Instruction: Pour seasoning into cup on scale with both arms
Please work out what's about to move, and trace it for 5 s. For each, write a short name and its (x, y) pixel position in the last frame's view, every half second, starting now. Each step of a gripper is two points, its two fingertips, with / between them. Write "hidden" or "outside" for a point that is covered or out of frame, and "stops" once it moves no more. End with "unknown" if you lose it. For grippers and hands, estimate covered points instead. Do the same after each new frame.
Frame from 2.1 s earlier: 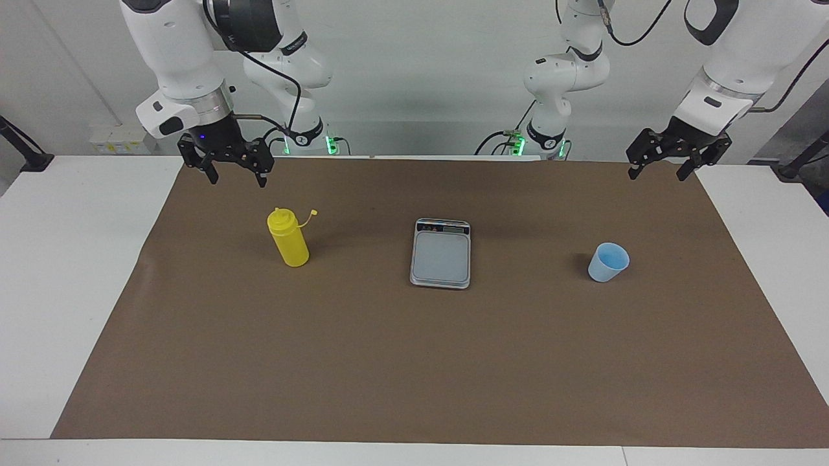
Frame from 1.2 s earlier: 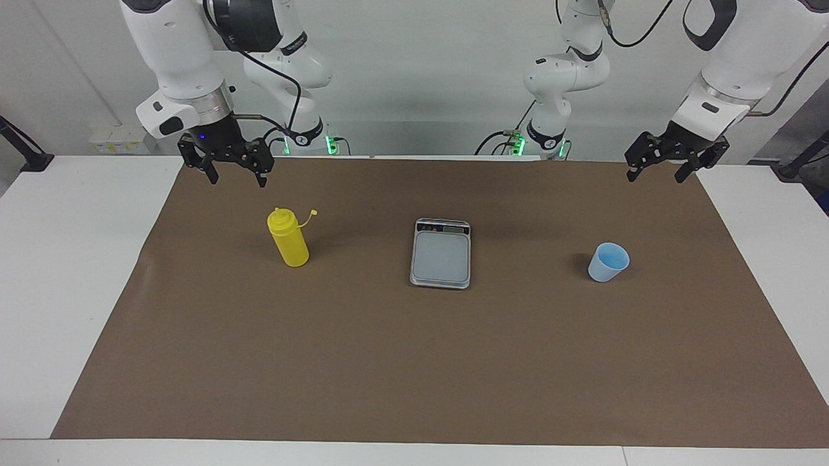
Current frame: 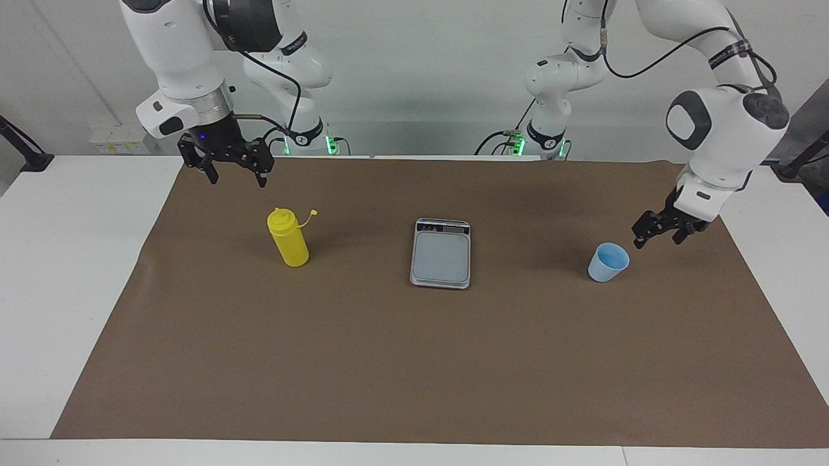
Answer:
blue plastic cup: (607, 261) (607, 261) (610, 263) (615, 267) (576, 253) (536, 239) (471, 238) (456, 246) (447, 255) stops
robot's left gripper: (641, 246)/(677, 241) (622, 259)/(655, 252) (615, 268)/(638, 261) (628, 267)/(629, 267) (644, 253)/(645, 253) (552, 240)/(553, 240) (486, 240)/(487, 240) (468, 249)/(470, 249) (461, 257)/(462, 257) (458, 260)/(462, 259) (467, 257)/(501, 251)

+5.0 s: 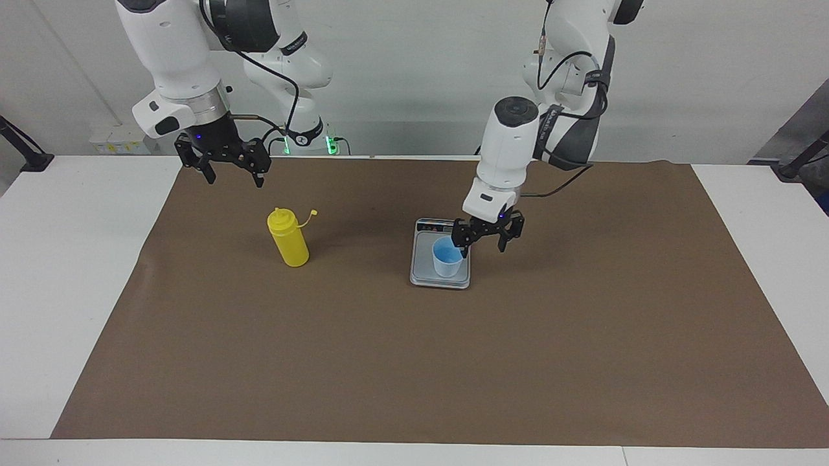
yellow squeeze bottle: (289, 238) (289, 238) (289, 238) (289, 238) (289, 238) (292, 242) (310, 249) (339, 257) (362, 275) (375, 287) (393, 296)
robot's left gripper: (467, 257)/(501, 251) (528, 233)/(569, 228) (573, 214)/(617, 212) (610, 199)/(656, 198) (618, 193)/(662, 193) (622, 192)/(665, 192) (630, 182)/(674, 182) stops
robot's right gripper: (214, 180)/(258, 184) (203, 179)/(241, 191) (221, 206)/(242, 229) (259, 230)/(270, 257) (283, 228)/(290, 255) (293, 237)/(295, 256) (309, 247)/(307, 265) (338, 252)/(336, 270) (358, 270)/(359, 286) (368, 285)/(376, 297) (385, 298)/(398, 305)

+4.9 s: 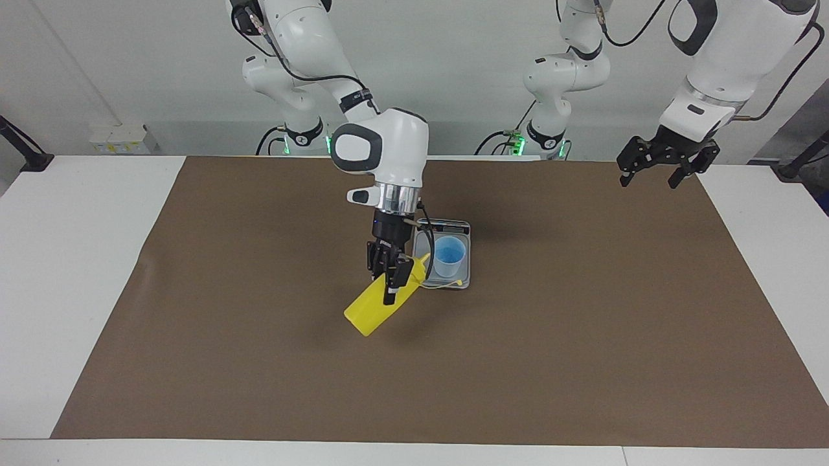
yellow squeeze bottle: (386, 296) (412, 296) (418, 299) (424, 296) (428, 294) (432, 290) (435, 275) (440, 254) (426, 242) (391, 237) (348, 233)
robot's right gripper: (377, 296)/(388, 304) (404, 294)/(420, 298) (409, 296)/(428, 299) (419, 291)/(438, 293) (420, 292)/(441, 292) (422, 291)/(442, 291) (424, 278)/(438, 281) (439, 251)/(443, 258) (426, 241)/(423, 254) (390, 235)/(387, 251) (350, 233)/(348, 249)

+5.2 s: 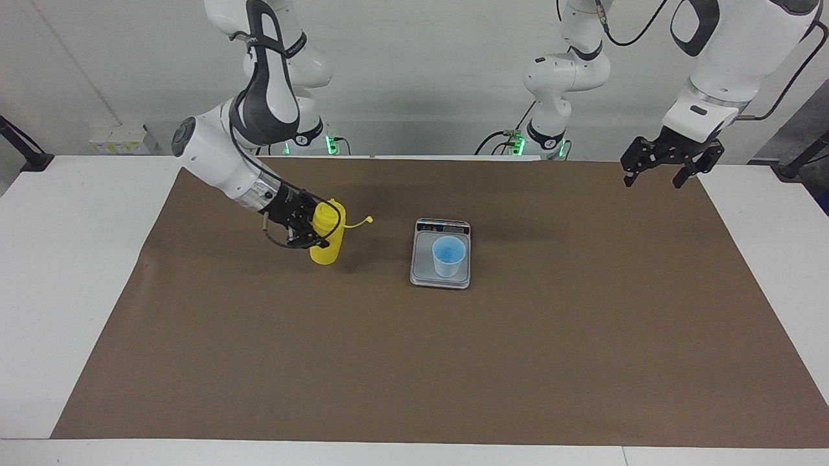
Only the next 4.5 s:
yellow squeeze bottle: (328, 232) (276, 227) (265, 237) stops
robot's right gripper: (328, 230)/(326, 246) (274, 222)/(273, 237) (269, 232)/(266, 250) (247, 222)/(243, 251) (214, 210)/(221, 234) (220, 200)/(241, 217) (235, 190)/(269, 201) (234, 178)/(276, 188) (234, 172)/(278, 179) (210, 177)/(257, 180)

